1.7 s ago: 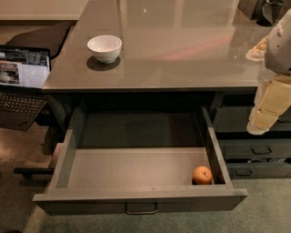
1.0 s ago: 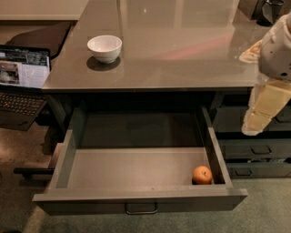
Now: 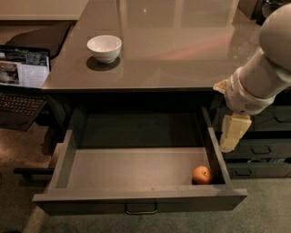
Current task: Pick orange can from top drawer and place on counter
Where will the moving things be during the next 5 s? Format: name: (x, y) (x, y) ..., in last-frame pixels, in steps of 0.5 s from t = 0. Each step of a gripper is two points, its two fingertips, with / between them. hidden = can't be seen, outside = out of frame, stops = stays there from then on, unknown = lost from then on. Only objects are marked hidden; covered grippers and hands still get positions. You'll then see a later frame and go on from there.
robot gripper with yellow fingers: (225, 150)/(214, 87) (221, 158)/(208, 100) (218, 162)/(204, 107) (216, 165)/(201, 110) (214, 167)/(198, 114) (210, 172)/(193, 120) (210, 178)/(192, 127) (212, 182)/(192, 131) (213, 182)/(192, 132) (206, 184)/(186, 136) (204, 185)/(185, 142)

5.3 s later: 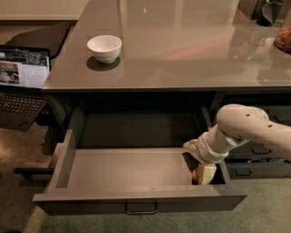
orange fruit: (202, 176) (198, 164) (199, 161) (200, 157) (201, 145) (198, 121) (189, 95) (180, 80) (176, 73) (172, 65) (171, 66)
robot gripper with yellow fingers: (203, 185)/(184, 146) (194, 176)/(185, 152) (192, 173)/(187, 155) (193, 170)/(187, 151) (196, 158)/(188, 139) (192, 135)/(183, 115) (183, 109)/(175, 90) (174, 94)/(166, 75) (170, 85)/(164, 67) (165, 75)/(161, 58) (162, 75)/(161, 59)

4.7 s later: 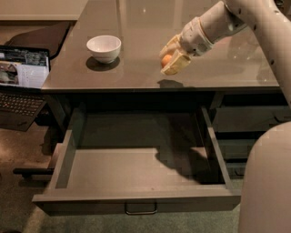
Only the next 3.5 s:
orange fruit: (171, 63) (170, 68) (170, 73) (168, 74) (165, 73) (162, 72) stops
robot gripper with yellow fingers: (164, 72)/(161, 56) (161, 76)/(161, 60) (159, 79)/(161, 65) (155, 79)/(159, 65) (152, 77)/(156, 63) (150, 75)/(154, 62) stops

